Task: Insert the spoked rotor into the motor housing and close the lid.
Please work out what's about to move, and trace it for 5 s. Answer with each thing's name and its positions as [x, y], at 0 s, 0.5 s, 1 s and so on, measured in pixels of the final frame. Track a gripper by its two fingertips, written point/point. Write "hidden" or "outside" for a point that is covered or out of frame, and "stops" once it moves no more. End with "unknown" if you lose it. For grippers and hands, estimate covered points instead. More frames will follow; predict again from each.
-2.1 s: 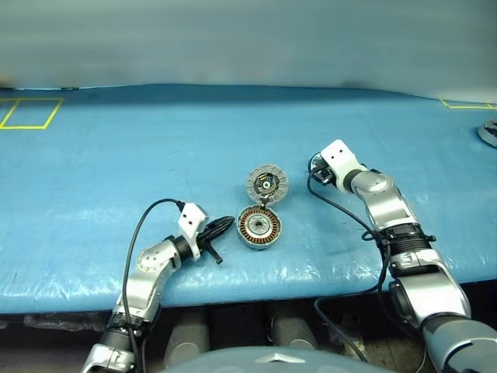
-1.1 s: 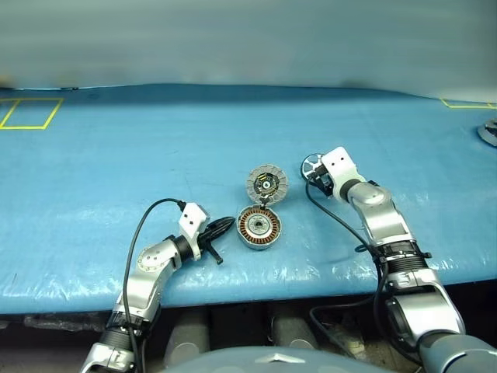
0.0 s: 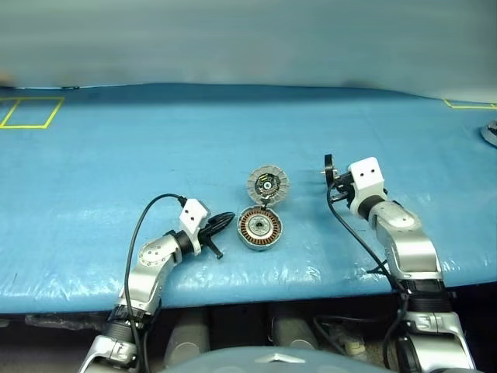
spoked rotor: [329, 171] [310, 190] [293, 200] [283, 208] [274, 216] [271, 223] [265, 228] stops
round metal lid: [268, 185] [266, 184] [266, 185] [266, 186] [265, 186] [265, 186] [265, 186] [265, 186] [264, 186] [262, 187] [262, 194]
left gripper: [235, 213]/[235, 215] [236, 208]/[237, 211] [238, 214]/[238, 217] [239, 220]/[240, 223] [241, 225]/[241, 228] [241, 225]/[241, 228] [240, 224]/[240, 227] [237, 216]/[237, 219] [234, 209]/[235, 211] [238, 215]/[239, 217] [236, 217]/[237, 219]
right gripper: [332, 177]/[335, 173] [315, 195]/[318, 192] [299, 205]/[302, 202] [289, 212]/[292, 209] [280, 220]/[283, 216] [277, 226]/[282, 220] [272, 231]/[281, 214] [265, 223]/[270, 214] [274, 205]/[276, 202] [288, 168]/[290, 165] [264, 174]/[266, 171]

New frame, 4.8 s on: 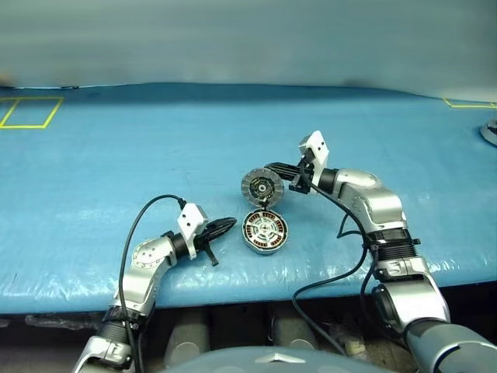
round metal lid: [262, 187] [260, 205] [258, 223] [258, 227] [261, 228] [266, 231] stops
right gripper: [265, 166]/[267, 164] [263, 185]/[265, 183] [261, 204]/[264, 201] [243, 229]/[261, 206] [245, 230]/[261, 208] [251, 235]/[265, 213] [252, 237]/[264, 213] [248, 234]/[261, 212] [251, 236]/[263, 214] stops

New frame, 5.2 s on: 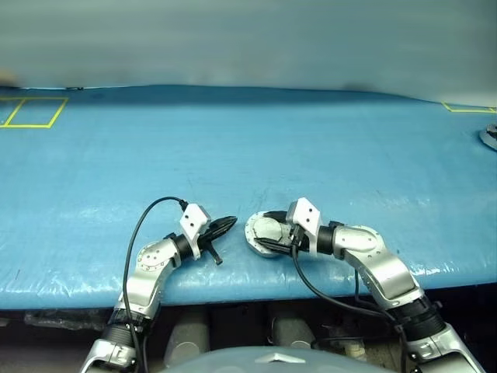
round motor housing: [268, 236] [270, 237] [268, 234] [270, 232] [267, 232] [267, 230] [267, 228] [273, 227] [285, 228] stops
round metal lid: [267, 232] [270, 232] [268, 231] [270, 228] [267, 228] [267, 226] [267, 225] [273, 224] [285, 223] stops
left gripper: [237, 217]/[238, 219] [236, 218]/[237, 220] [237, 218]/[238, 220] [240, 216]/[241, 218] [252, 207]/[252, 209] [252, 215]/[253, 218] [253, 224]/[254, 226] [254, 226]/[255, 228] [256, 226]/[256, 228] [255, 221]/[255, 223] [256, 215]/[257, 217]
right gripper: [254, 239]/[262, 214] [257, 239]/[266, 215] [255, 240]/[262, 213] [256, 236]/[264, 211] [253, 236]/[261, 211] [253, 234]/[262, 209] [253, 232]/[262, 207] [265, 225]/[276, 202] [292, 212]/[311, 189] [295, 214]/[314, 198] [295, 215]/[316, 201]

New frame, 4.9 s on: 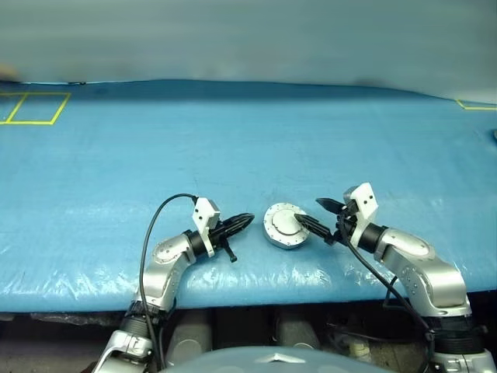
round motor housing: [286, 228] [287, 228] [288, 228] [287, 227] [284, 226] [280, 224] [278, 224] [278, 224] [278, 224] [278, 223] [277, 220]
round metal lid: [286, 223] [287, 223] [288, 223] [287, 223] [284, 221] [280, 220] [278, 219] [277, 219] [278, 220] [278, 219] [277, 216]
left gripper: [254, 214]/[255, 217] [265, 217]/[266, 219] [269, 223]/[270, 226] [269, 224]/[270, 226] [267, 224]/[268, 226] [269, 225]/[269, 227] [267, 224]/[268, 226] [267, 223]/[268, 225] [268, 222]/[268, 224] [267, 221]/[267, 223] [265, 218]/[266, 221]
right gripper: [294, 214]/[315, 200] [298, 217]/[320, 206] [305, 217]/[322, 216] [299, 219]/[307, 225] [296, 220]/[302, 230] [293, 217]/[299, 230] [291, 216]/[297, 229] [287, 214]/[294, 228] [286, 213]/[293, 227] [289, 212]/[294, 226] [291, 211]/[295, 224]

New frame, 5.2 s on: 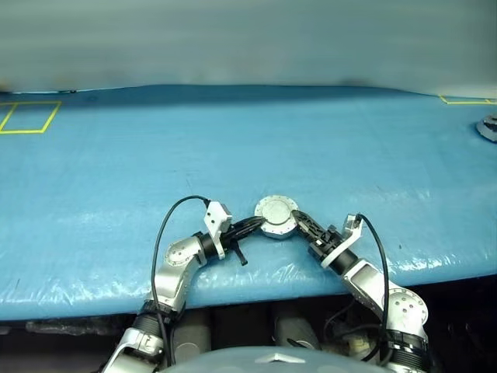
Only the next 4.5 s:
round motor housing: [276, 218] [271, 206] [264, 192] [260, 194] [253, 196] [219, 189] [160, 168] [151, 171] [149, 173] [143, 175]
round metal lid: [276, 214] [271, 202] [264, 188] [260, 191] [253, 193] [219, 186] [160, 164] [151, 167] [149, 168] [143, 170]
left gripper: [265, 218]/[266, 220] [257, 195]/[258, 201] [257, 185]/[256, 195] [261, 181]/[258, 194] [261, 182]/[258, 194] [223, 175]/[222, 187] [162, 153]/[165, 165] [133, 139]/[146, 157] [151, 142]/[174, 169] [223, 183]/[245, 207]
right gripper: [291, 211]/[296, 224] [287, 198]/[291, 211] [281, 183]/[284, 198] [277, 185]/[279, 197] [275, 183]/[278, 194] [280, 175]/[283, 187] [285, 186]/[287, 197] [274, 195]/[283, 200] [278, 197]/[297, 189] [290, 196]/[312, 180]

